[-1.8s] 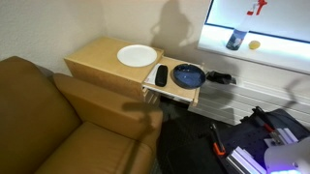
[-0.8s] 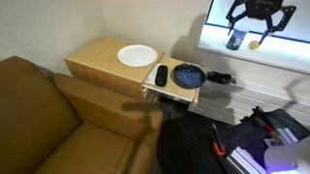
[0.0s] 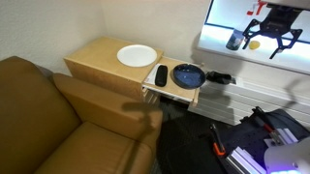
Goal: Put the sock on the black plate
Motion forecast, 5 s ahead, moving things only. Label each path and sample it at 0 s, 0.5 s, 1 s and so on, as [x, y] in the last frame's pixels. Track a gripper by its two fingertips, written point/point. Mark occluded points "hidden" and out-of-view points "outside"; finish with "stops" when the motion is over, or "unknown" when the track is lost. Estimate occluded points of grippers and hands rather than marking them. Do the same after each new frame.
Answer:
gripper: [270, 58]/[245, 49] [273, 63]/[251, 54] [268, 70]/[255, 60] [264, 74]/[253, 64] [245, 74]/[239, 64] [240, 75]/[235, 66] [232, 81]/[231, 72] [229, 82]/[229, 73] [222, 80]/[224, 72] [222, 81]/[223, 73] [222, 80]/[223, 76]

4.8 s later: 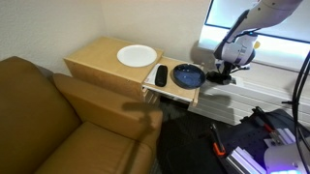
black sock: [219, 78] [222, 74] [225, 70] [224, 66] [215, 60] [206, 53] [201, 50] [196, 56] [191, 64] [188, 70] [187, 77]
gripper: [222, 81]/[223, 75] [223, 79]/[223, 78] [226, 75]/[226, 75] [234, 62]/[234, 61] [236, 50]/[236, 49] [217, 45]/[216, 44] [206, 49]/[206, 47] [200, 54]/[200, 53] [196, 59]/[196, 58] [193, 69]/[192, 68] [192, 76]/[192, 75]

